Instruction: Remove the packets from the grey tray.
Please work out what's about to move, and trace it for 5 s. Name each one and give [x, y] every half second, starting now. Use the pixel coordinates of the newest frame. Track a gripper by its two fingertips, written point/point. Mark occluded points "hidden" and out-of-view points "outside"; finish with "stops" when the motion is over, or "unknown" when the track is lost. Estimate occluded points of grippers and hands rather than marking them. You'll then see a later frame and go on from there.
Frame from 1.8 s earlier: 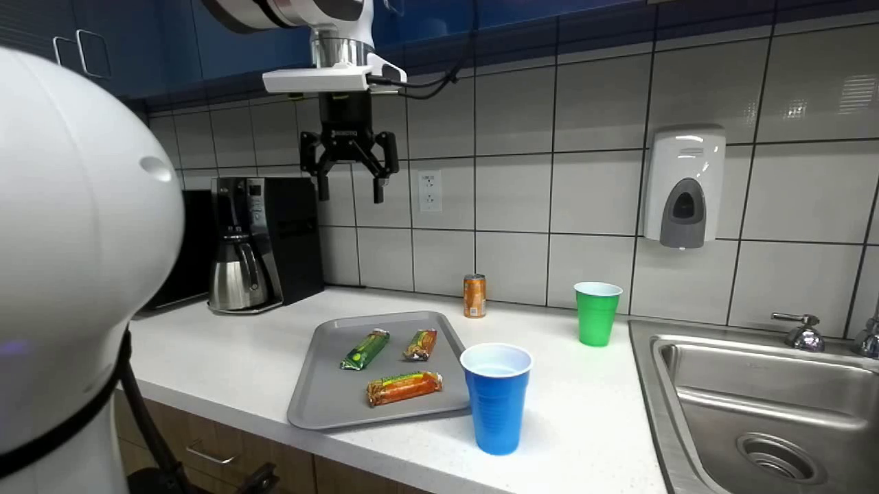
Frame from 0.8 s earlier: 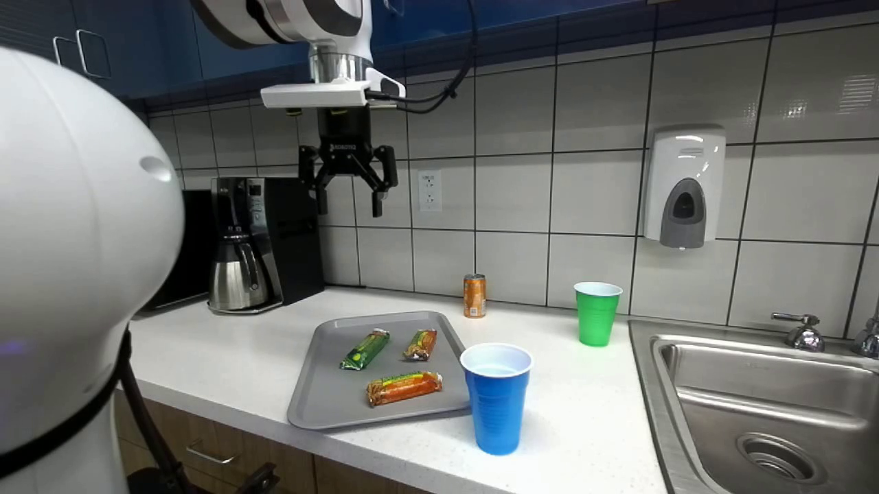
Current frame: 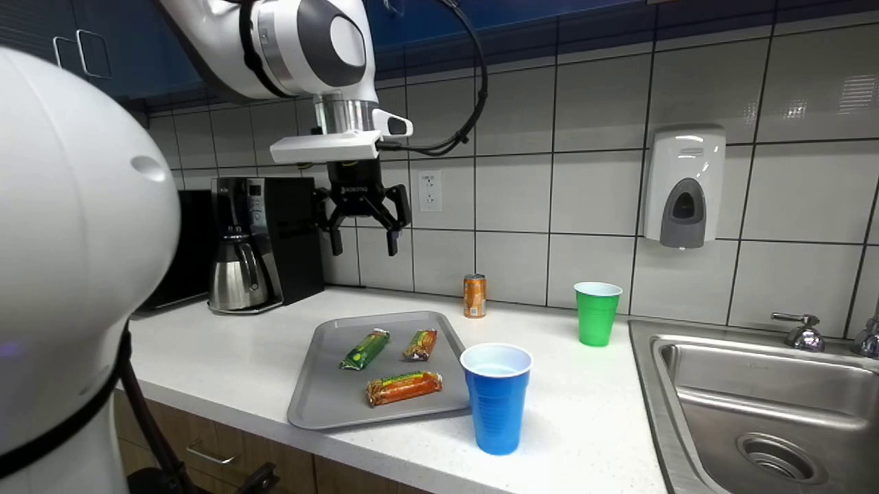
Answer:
small orange snack packet: [420, 344] [420, 344] [420, 344] [420, 344] [420, 344] [420, 344] [420, 344] [420, 344] [419, 344] [416, 342] [420, 325]
gripper: [392, 253]/[340, 254] [415, 270]/[364, 270] [423, 294]/[374, 292] [430, 312]/[383, 310] [436, 326]/[392, 324] [440, 341]/[397, 339] [443, 343]/[402, 341] [443, 342]/[402, 340] [432, 348]/[407, 346] [428, 346]/[410, 346] [431, 326]/[413, 326]

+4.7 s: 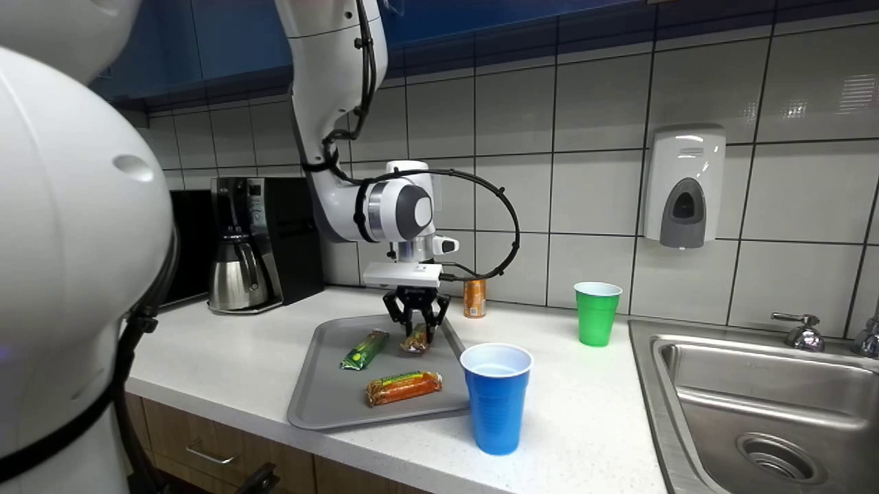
small orange snack packet: [416, 338] [423, 313] [437, 313] [457, 315] [478, 317] [494, 321] [500, 327] stops
gripper: [429, 341]/[411, 340] [434, 316]/[416, 316] [448, 316]/[430, 317] [471, 325]/[453, 325] [496, 326]/[477, 326] [508, 323]/[489, 323] [512, 330]/[495, 330] [516, 331]/[498, 331] [526, 326]/[489, 326] [522, 316]/[485, 316] [510, 314]/[472, 312]

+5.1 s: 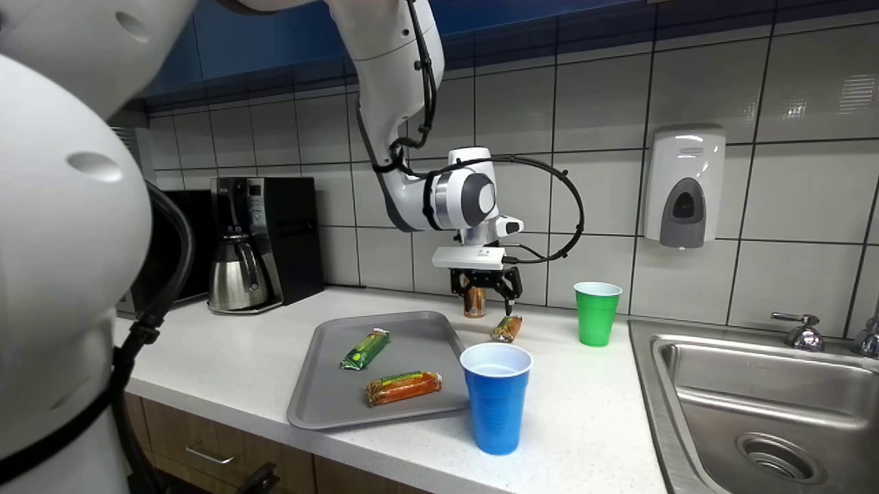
gripper: [508, 313]/[470, 311] [496, 312]/[456, 309] [482, 319]/[441, 316] [465, 320]/[423, 316] [447, 327]/[406, 321] [437, 337]/[397, 328] [427, 349]/[387, 338] [422, 360]/[385, 349] [419, 368]/[384, 356] [414, 379]/[380, 366] [412, 384]/[380, 370]

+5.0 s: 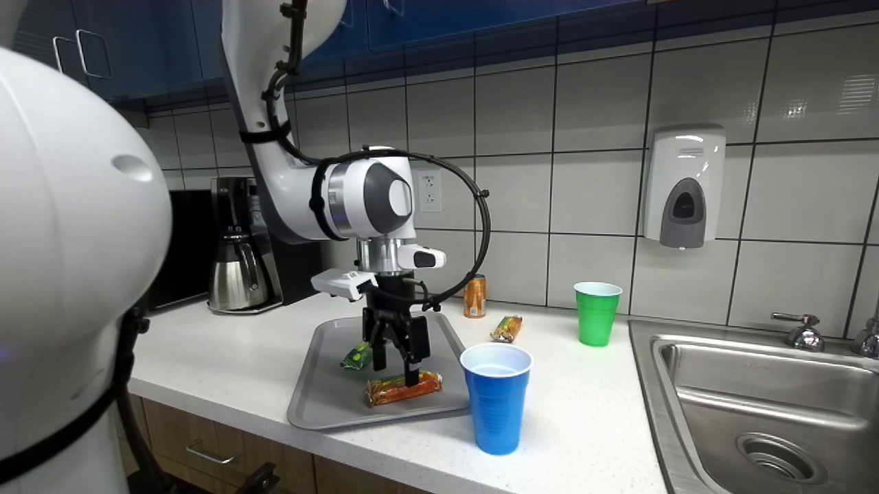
long orange snack packet: [404, 388] [404, 388] [405, 389] [407, 389] [408, 387] [412, 372] [425, 357] [448, 346] [473, 342] [498, 340] [513, 349]
gripper: [412, 384]/[380, 370] [413, 386]/[385, 370] [413, 393]/[387, 377] [409, 395]/[397, 387] [411, 393]/[399, 385] [415, 378]/[403, 370] [427, 363]/[415, 355] [450, 351]/[437, 344] [480, 351]/[466, 343] [503, 347]/[489, 340] [519, 354]/[504, 347]

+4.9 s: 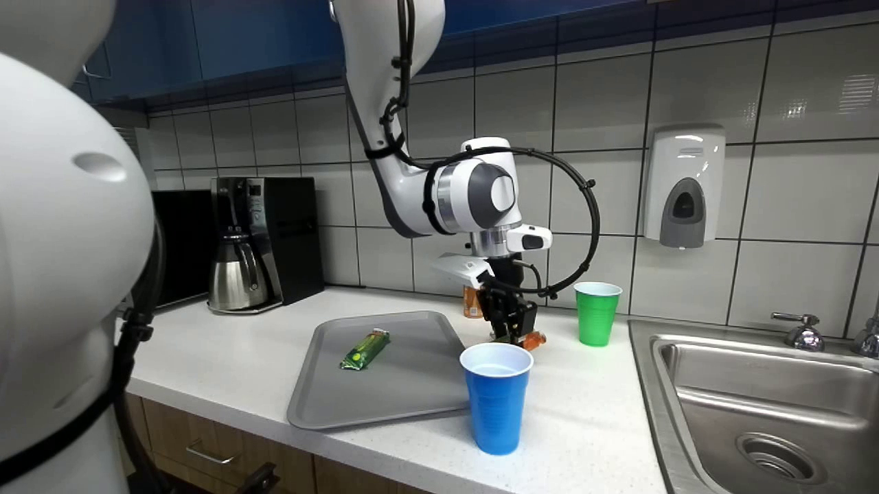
long orange snack packet: [512, 347] [519, 359] stops
gripper: [518, 353]/[503, 346] [524, 364]/[509, 357] [528, 370]/[510, 361] [537, 364]/[503, 349] [525, 353]/[492, 339] [500, 336]/[468, 324] [468, 322]/[437, 310] [438, 314]/[406, 302] [415, 321]/[380, 310] [397, 330]/[359, 320] [393, 341]/[354, 331]

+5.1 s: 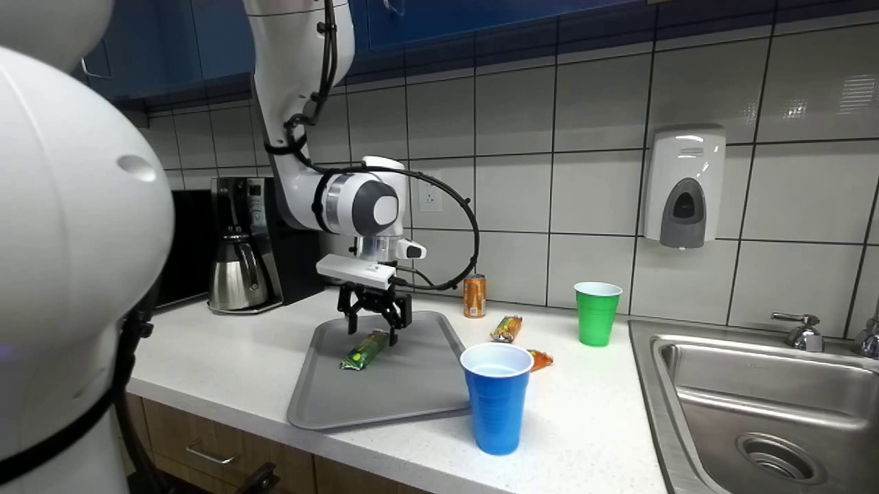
green snack packet: [365, 350] [365, 350] [365, 350] [363, 350] [362, 349] [355, 340] [340, 328] [321, 319] [303, 318] [288, 323] [276, 328]
gripper: [392, 343]/[353, 333] [389, 346]/[349, 339] [386, 349]/[351, 345] [377, 351]/[360, 349] [378, 349]/[360, 347] [371, 340]/[353, 338] [355, 329]/[338, 327] [336, 318]/[319, 317] [318, 317]/[300, 316] [303, 324]/[284, 324] [289, 328]/[270, 328]

